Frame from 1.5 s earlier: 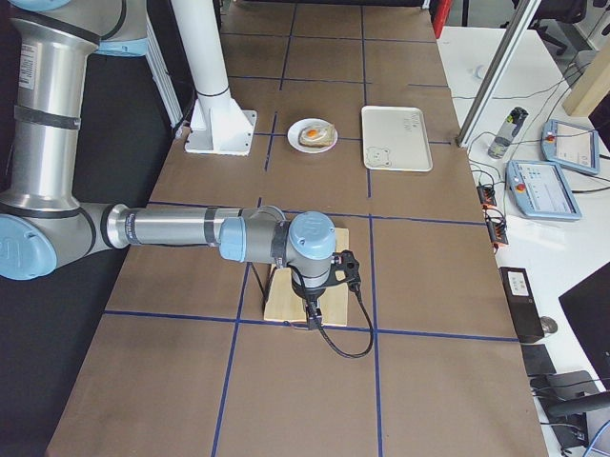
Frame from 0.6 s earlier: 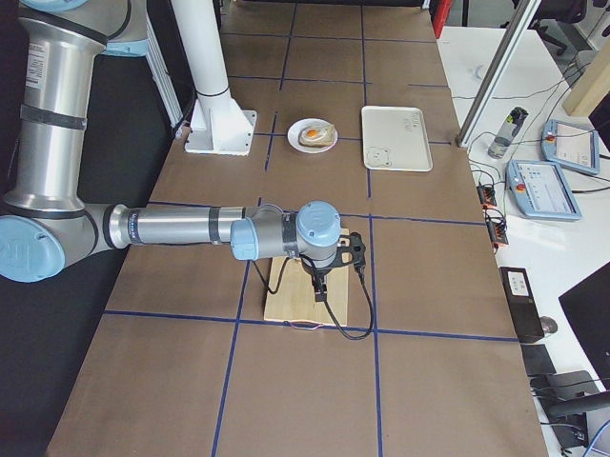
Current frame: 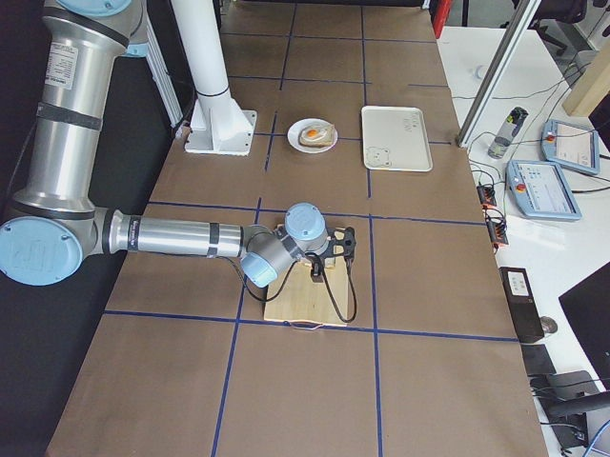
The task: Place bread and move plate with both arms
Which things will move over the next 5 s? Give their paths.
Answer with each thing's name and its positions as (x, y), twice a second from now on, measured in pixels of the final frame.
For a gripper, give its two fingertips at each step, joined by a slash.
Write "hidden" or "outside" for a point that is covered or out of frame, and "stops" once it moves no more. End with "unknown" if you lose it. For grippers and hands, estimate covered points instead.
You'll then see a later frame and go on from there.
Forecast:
plain bread slice: (319, 257) (319, 257) (319, 257) (319, 257) (319, 255) (319, 250) (318, 245) (325, 222) (335, 186) (335, 162) (329, 145)
robot's right gripper: (323, 246)/(322, 275) (316, 246)/(314, 270) (308, 251)/(307, 270) (306, 251)/(305, 268) (305, 253)/(304, 268) (304, 260)/(304, 265) (304, 259)/(304, 261) (306, 235)/(306, 236) (325, 196)/(325, 196) (338, 140)/(338, 141) (328, 114)/(328, 114)

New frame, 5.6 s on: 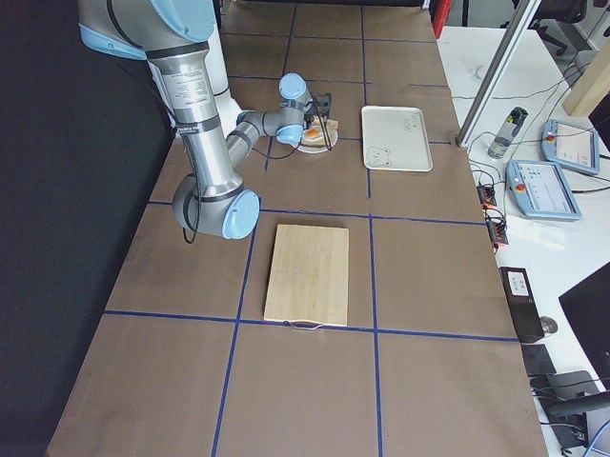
robot's left gripper: outside outside outside outside outside outside (352, 7)/(347, 13) (336, 45)/(334, 47) (320, 84)/(319, 82) (312, 99)/(313, 94) (313, 114)/(314, 110)
robot's right gripper: (312, 121)/(312, 122) (307, 132)/(307, 132) (308, 134)/(307, 137) (324, 136)/(322, 153) (348, 162)/(351, 183) (341, 217)/(352, 241) (307, 270)/(321, 298) (292, 279)/(303, 309) stops

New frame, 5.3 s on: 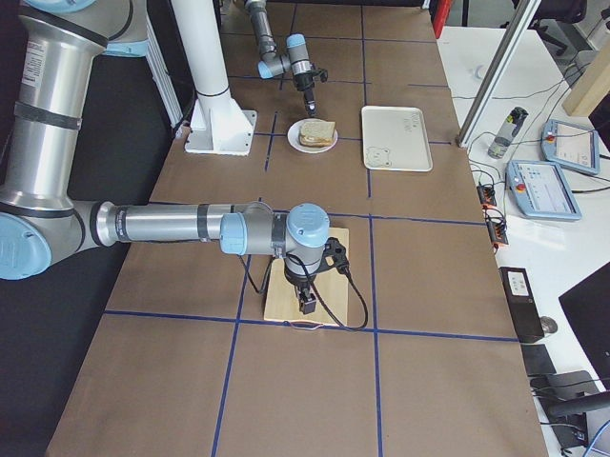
plain bread slice: (317, 131) (317, 133) (317, 134) (316, 135) (316, 136) (329, 132) (355, 123) (381, 115) (390, 116) (394, 122) (398, 127)
white plate with egg toast: (313, 135) (313, 136) (313, 138) (313, 139) (313, 140) (326, 136) (352, 127) (377, 117) (386, 119) (391, 124) (395, 128)
robot's left gripper: (314, 118)/(315, 115) (314, 124)/(315, 122) (313, 126)/(314, 125) (312, 128)/(312, 127) (310, 129)/(310, 129) (311, 124)/(312, 124) (329, 110)/(329, 109) (364, 101)/(364, 101) (384, 113)/(385, 112) (384, 116)/(386, 114) (384, 91)/(394, 87)

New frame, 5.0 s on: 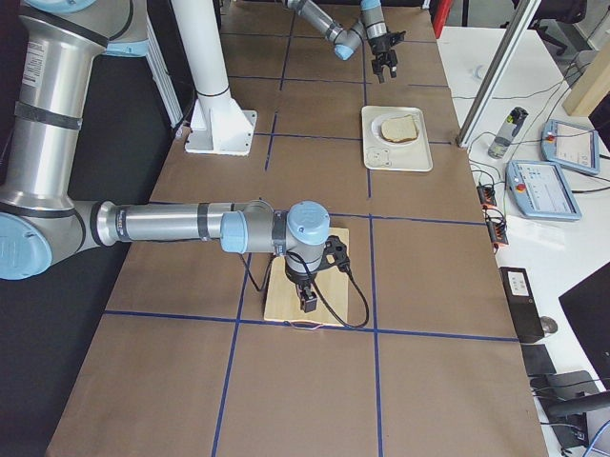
robot's left gripper: (384, 89)/(394, 85) (380, 53)/(385, 51) (383, 30)/(381, 34) (384, 3)/(378, 12) outside outside outside stops

